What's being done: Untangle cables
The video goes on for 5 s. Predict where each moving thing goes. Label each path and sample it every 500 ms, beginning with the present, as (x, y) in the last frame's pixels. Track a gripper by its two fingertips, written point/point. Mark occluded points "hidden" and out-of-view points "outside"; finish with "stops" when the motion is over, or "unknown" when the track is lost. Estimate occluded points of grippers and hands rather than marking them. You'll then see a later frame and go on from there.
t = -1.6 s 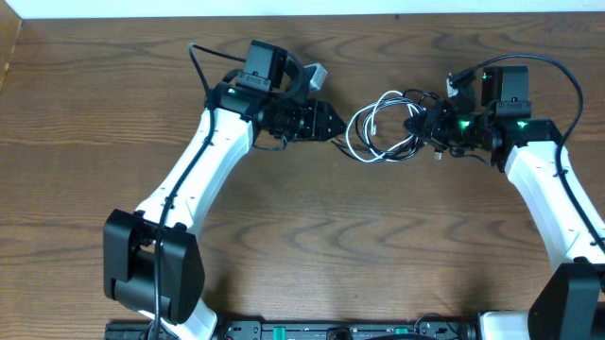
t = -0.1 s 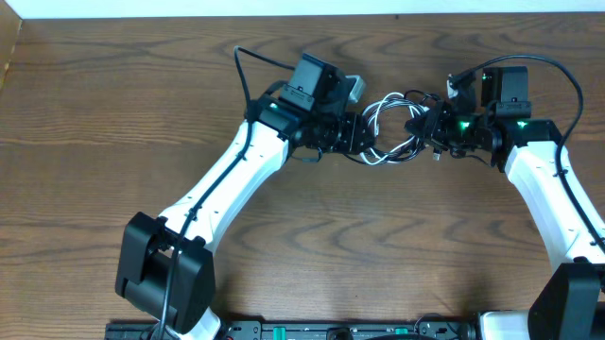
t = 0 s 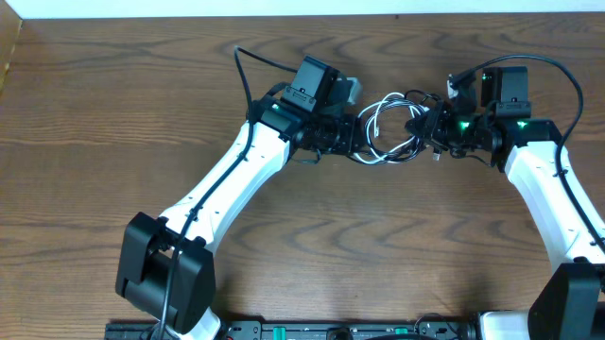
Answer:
white cable: (386, 128) (377, 126) (369, 123) (367, 139) (368, 146) (345, 147) (315, 147) (310, 148) (343, 153) (353, 159) (362, 166)
long black cable: (395, 127) (392, 122) (388, 118) (384, 123) (385, 124) (363, 121) (332, 115) (325, 114) (356, 120) (364, 124) (363, 128)
short black cable: (387, 134) (382, 132) (377, 131) (368, 140) (367, 144) (348, 137) (322, 127) (313, 136) (336, 167) (343, 172) (338, 175)
robot's left gripper: (354, 141)/(365, 142) (282, 133)/(284, 133) (252, 133)/(271, 131) (292, 110)/(326, 114) (332, 111)/(362, 118) (363, 121)/(370, 123) (337, 117)/(339, 117) (337, 119)/(339, 120) (361, 123)/(363, 123) (370, 126)/(372, 126) (363, 129)/(364, 129)
robot's right gripper: (409, 126)/(409, 126) (409, 128)/(410, 128) (408, 116)/(409, 117) (395, 118)/(395, 118) (394, 120)/(395, 120) (394, 122)/(395, 122) (395, 136)/(403, 135) (422, 124)/(441, 128) (374, 119)/(392, 124) (362, 109)/(373, 115) (374, 131)/(374, 131)

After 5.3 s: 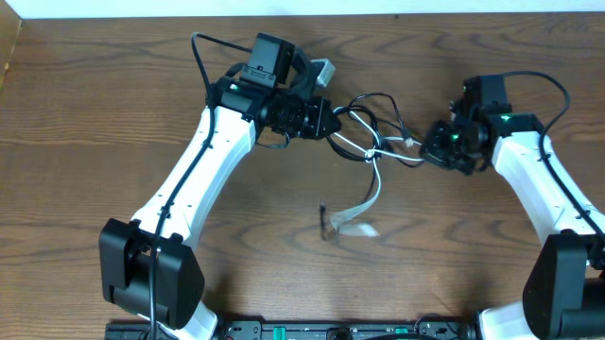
white cable: (369, 170) (348, 147) (328, 125) (367, 104) (367, 113) (371, 121) (369, 123) (380, 121) (392, 119) (397, 121) (395, 149)
long black cable: (374, 132) (356, 125) (338, 118) (376, 99) (378, 108) (382, 115) (380, 113) (389, 111) (397, 109) (416, 125) (419, 147)
short black cable: (352, 165) (336, 168) (320, 170) (357, 142) (354, 151) (357, 161) (353, 165) (365, 144) (378, 124) (383, 111) (383, 143)
robot's left gripper: (336, 126)/(338, 126) (322, 119)/(323, 119) (339, 117)/(340, 117) (369, 96)/(369, 96) (373, 102)/(373, 102) (383, 109)/(383, 108) (390, 114)/(390, 114) (399, 118)/(400, 118) (397, 105)/(398, 105) (345, 71)/(345, 71) (300, 111)/(302, 110)
robot's right gripper: (425, 155)/(425, 155) (488, 169)/(488, 169) (427, 132)/(443, 138) (399, 119)/(411, 116) (416, 86)/(428, 72) (391, 91)/(398, 71) (378, 89)/(387, 72) (373, 69)/(387, 61) (403, 103)/(414, 108) (451, 143)/(451, 143) (476, 157)/(476, 157)

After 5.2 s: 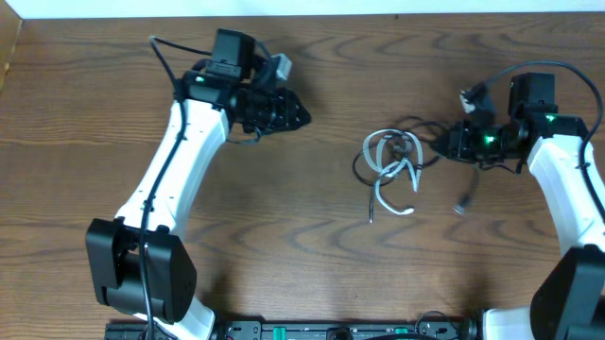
white cable: (392, 167) (393, 157) (405, 149) (392, 140) (362, 128) (372, 125) (346, 146) (346, 164) (351, 164) (357, 157) (363, 150)
long black cable: (414, 154) (406, 143) (415, 134) (418, 132) (416, 134) (416, 123) (392, 143) (378, 165) (381, 166) (380, 162) (380, 158)
short black cable: (383, 165) (387, 153) (398, 146) (385, 136) (357, 123) (376, 115) (350, 142) (348, 165) (352, 166) (358, 156) (364, 146)
robot's left gripper: (294, 121)/(305, 118) (335, 124)/(360, 123) (373, 127)/(400, 126) (395, 133)/(396, 133) (352, 102)/(354, 101) (313, 77)/(315, 76) (332, 107)/(334, 107) (355, 136)/(356, 136) (352, 135)/(353, 135) (351, 135)/(353, 135) (329, 126)/(330, 126)
robot's right gripper: (438, 147)/(438, 147) (418, 110)/(418, 110) (420, 110)/(420, 110) (426, 119)/(426, 119) (490, 146)/(490, 146) (511, 154)/(511, 154) (458, 136)/(469, 139) (434, 127)/(464, 136) (381, 147)/(399, 150) (361, 151)/(369, 152) (368, 162)/(368, 162)

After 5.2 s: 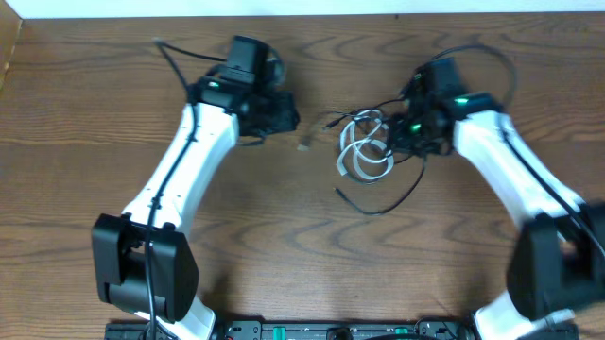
white cable: (365, 147) (376, 145) (398, 143) (421, 146) (422, 149) (428, 148) (404, 135) (380, 121) (376, 122) (386, 132) (397, 134)
long black cable: (380, 156) (391, 151) (407, 147) (424, 148) (426, 146) (426, 142) (406, 133) (386, 124) (372, 130) (361, 146) (363, 143)
short black cable: (366, 142) (378, 143) (395, 146) (411, 149) (412, 148) (413, 149) (391, 141) (368, 132) (358, 134) (355, 144) (357, 144)
robot's left gripper: (281, 124)/(298, 119) (291, 118)/(319, 110) (336, 128)/(365, 129) (359, 128)/(385, 132) (386, 129)/(408, 141) (403, 139)/(413, 144) (353, 118)/(355, 118) (347, 110)/(349, 111) (355, 117)/(357, 117) (360, 119)/(362, 119) (347, 114)/(349, 114)
robot's right gripper: (388, 144)/(388, 144) (400, 131)/(400, 131) (421, 93)/(421, 93) (423, 96)/(423, 96) (424, 97)/(424, 97) (425, 101)/(425, 101) (522, 125)/(522, 125) (461, 103)/(485, 109) (389, 120)/(411, 120) (422, 137)/(431, 140) (468, 146)/(468, 146)

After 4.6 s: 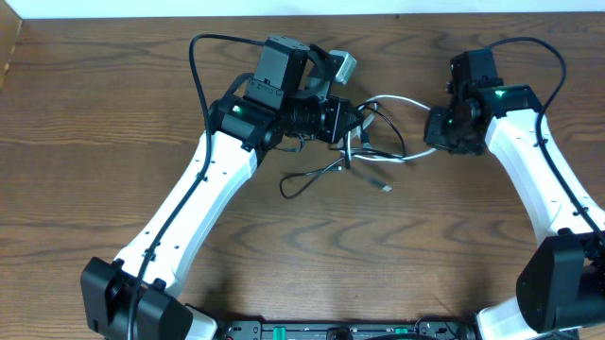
white cable: (388, 134) (399, 134) (411, 121) (388, 151) (379, 123) (366, 119) (355, 144) (353, 160) (352, 170) stops
long black cable: (359, 149) (364, 142) (357, 94) (307, 118) (334, 106) (352, 126) (353, 165) (348, 165) (342, 162) (340, 161) (340, 155)
short black cable: (354, 146) (357, 144) (338, 144) (279, 203) (296, 198) (312, 202) (321, 209) (324, 204) stops
robot's left gripper: (359, 118)/(361, 118) (343, 109)/(345, 110) (290, 49)/(291, 50) (268, 38)/(270, 39) outside (354, 42)/(355, 43) (306, 98)/(331, 101) (306, 122)/(331, 127) (274, 133)/(302, 132) (240, 129)/(266, 125) (258, 133)/(259, 133)
robot's right gripper: (435, 140)/(442, 142) (472, 147)/(472, 147) (492, 167)/(492, 167) (450, 150)/(482, 159) (424, 103)/(460, 89) (427, 108)/(463, 91) (431, 110)/(470, 95) (426, 112)/(462, 103) (427, 118)/(464, 109) stops

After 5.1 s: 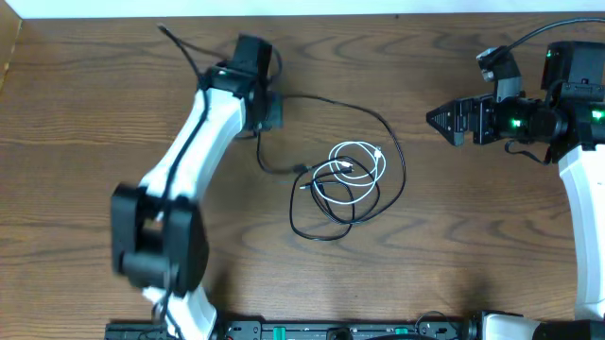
long black cable: (340, 154) (326, 140) (307, 127) (302, 137) (304, 144) (323, 128) (410, 70) (548, 66) (529, 47) (586, 80) (583, 89)
short black cable: (326, 200) (325, 200) (324, 200) (324, 200) (324, 200) (327, 197) (337, 184) stops
robot's left gripper: (262, 121)/(264, 121) (287, 39)/(290, 40) (252, 6)/(255, 6) (241, 21)/(243, 22) (251, 32)/(253, 33) (257, 60)/(260, 61) (254, 78)/(271, 76) (263, 78)/(284, 76) (272, 80)/(293, 77) stops
robot's right gripper: (428, 117)/(466, 108) (428, 115)/(466, 106) (392, 134)/(415, 102) (329, 132)/(337, 92) (276, 107)/(277, 99) (319, 79)/(319, 79) (460, 9)/(460, 9) outside outside outside (591, 36)/outside

